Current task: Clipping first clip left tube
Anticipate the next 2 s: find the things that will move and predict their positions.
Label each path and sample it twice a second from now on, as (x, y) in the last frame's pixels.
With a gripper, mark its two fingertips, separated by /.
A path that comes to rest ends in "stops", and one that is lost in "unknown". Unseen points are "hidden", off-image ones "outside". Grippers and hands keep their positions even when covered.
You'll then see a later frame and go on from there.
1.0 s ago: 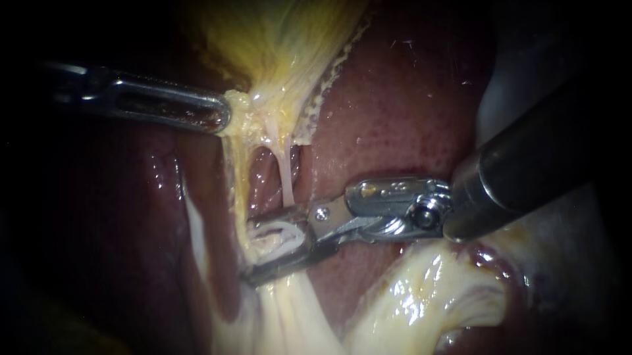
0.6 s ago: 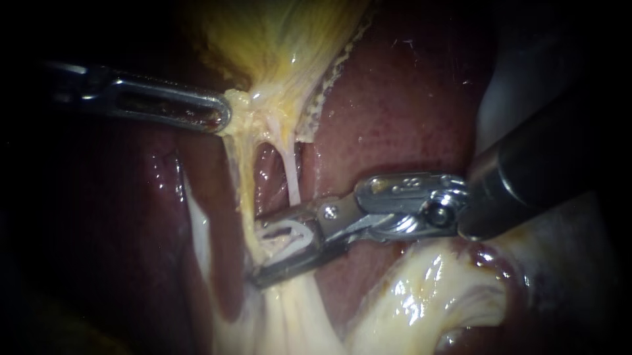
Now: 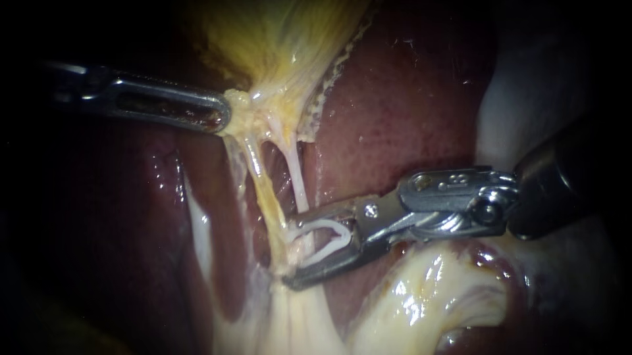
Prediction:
white plastic clip: (320, 241) (324, 230) (312, 225) (281, 229) (272, 264)
right gripper: (285, 223)/(286, 284) (294, 211)/(293, 270) (281, 209)/(280, 261) (247, 216)/(248, 267) (235, 247)/(241, 309)

